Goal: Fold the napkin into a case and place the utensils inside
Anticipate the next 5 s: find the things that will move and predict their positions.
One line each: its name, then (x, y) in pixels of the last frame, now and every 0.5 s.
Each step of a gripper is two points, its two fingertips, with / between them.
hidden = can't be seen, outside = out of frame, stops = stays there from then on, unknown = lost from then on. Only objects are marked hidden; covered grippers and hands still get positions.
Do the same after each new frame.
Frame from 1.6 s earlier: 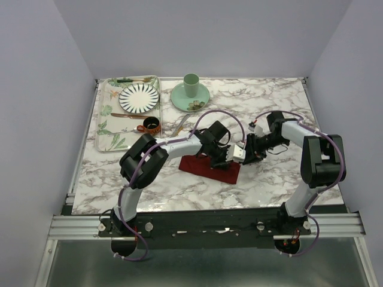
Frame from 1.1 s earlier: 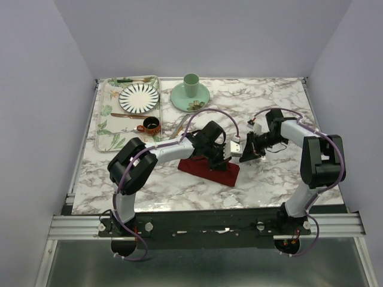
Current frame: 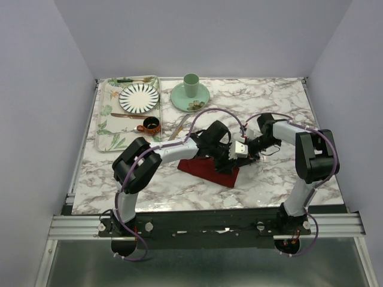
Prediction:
robot's left gripper: (233, 165)/(232, 174) (231, 169)/(230, 179) (225, 162)/(225, 178) (221, 150)/(224, 166) (226, 167)/(223, 178) (228, 177)/(227, 179) (231, 173)/(231, 173) (231, 164)/(231, 174) (229, 170)/(229, 175) (227, 159)/(227, 172) (231, 160)/(229, 177)

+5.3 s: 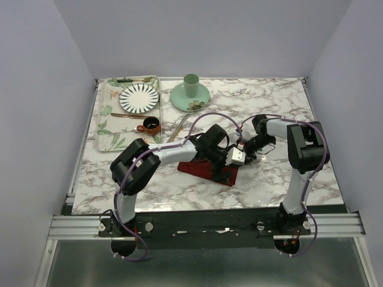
robot's left gripper: (232, 167)/(229, 183) (232, 169)/(230, 181) (231, 172)/(231, 173) (229, 175)/(229, 175) (224, 173)/(224, 173) (226, 172)/(226, 172) (225, 171)/(225, 171) (225, 170)/(225, 170) (224, 169)/(224, 169) stops
robot's right gripper: (233, 167)/(234, 167) (233, 167)/(234, 167) (233, 167)/(234, 167) (234, 167)/(234, 167) (233, 167)/(234, 167) (233, 161)/(233, 161) (233, 164)/(234, 164) (230, 164)/(231, 163) (227, 164)/(230, 162) (228, 162)/(228, 162) (228, 159)/(228, 159)

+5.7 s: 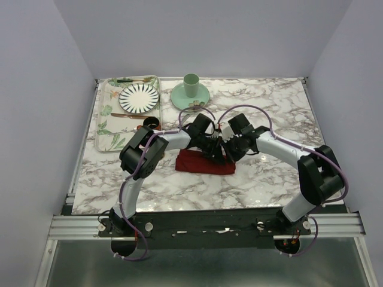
robot's left gripper: (225, 163)/(225, 163) (223, 161)/(223, 161) (224, 161)/(224, 161) (224, 160)/(224, 160) (223, 158)/(223, 158) (224, 157)/(224, 157) (226, 156)/(226, 156) (226, 157)/(226, 157) (228, 158)/(228, 158) (230, 159)/(230, 159) (223, 152)/(227, 156)

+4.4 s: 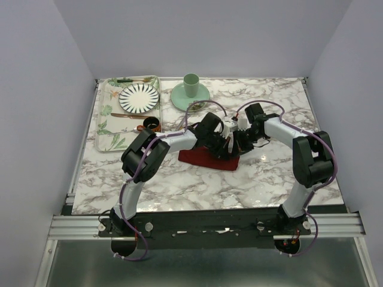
dark red napkin: (209, 157) (210, 157) (209, 158) (209, 158) (206, 161) stops
robot's left gripper: (229, 159)/(229, 159) (226, 156)/(229, 159) (201, 145)/(204, 152) (205, 150)/(205, 156) (205, 164)/(205, 166) (202, 157)/(203, 163) (203, 157)/(203, 162) (203, 159)/(203, 164) (204, 160)/(204, 160) (204, 154)/(204, 162) (206, 158)/(206, 165)
robot's right gripper: (231, 157)/(231, 157) (232, 158)/(232, 158) (232, 159)/(232, 159) (231, 159)/(231, 159) (228, 163)/(228, 163) (226, 162)/(227, 161) (219, 150)/(222, 149) (214, 152)/(216, 152) (209, 154)/(211, 154) stops

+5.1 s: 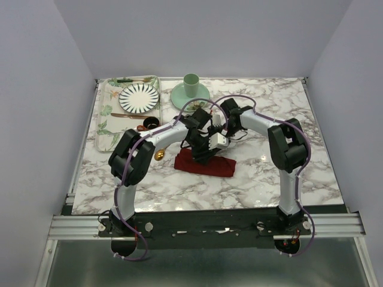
robot's left gripper: (206, 158)/(206, 165) (207, 162)/(207, 163) (207, 162)/(207, 164) (206, 158)/(206, 166) (207, 160)/(207, 167) (208, 164)/(208, 164) (208, 163)/(208, 163) (211, 158)/(211, 158) (208, 161)/(208, 161) (208, 160)/(209, 161) (209, 148)/(211, 155)
robot's right gripper: (208, 154)/(211, 154) (209, 156)/(210, 156) (208, 157)/(208, 157) (208, 157)/(208, 157) (208, 157)/(208, 157) (208, 157)/(208, 157) (208, 157)/(208, 157) (208, 158)/(208, 158) (207, 157)/(208, 157) (208, 149)/(210, 148) (227, 142)/(231, 143)

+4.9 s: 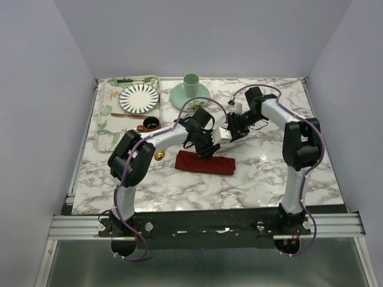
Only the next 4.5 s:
robot's left gripper: (209, 151)/(211, 158) (219, 148)/(219, 148) (226, 161)/(226, 161) (228, 166)/(228, 166) (228, 166)/(228, 166) (227, 164)/(227, 164) (227, 164)/(227, 164) (226, 160)/(226, 160) (213, 155)/(213, 155) (213, 156)/(214, 156)
robot's right gripper: (223, 142)/(228, 142) (230, 149)/(234, 149) (230, 150)/(232, 150) (231, 153)/(233, 153) (229, 162)/(230, 162) (232, 152)/(234, 152) (231, 163)/(232, 163) (230, 165)/(231, 166) (231, 165)/(232, 166) (232, 163)/(235, 163)

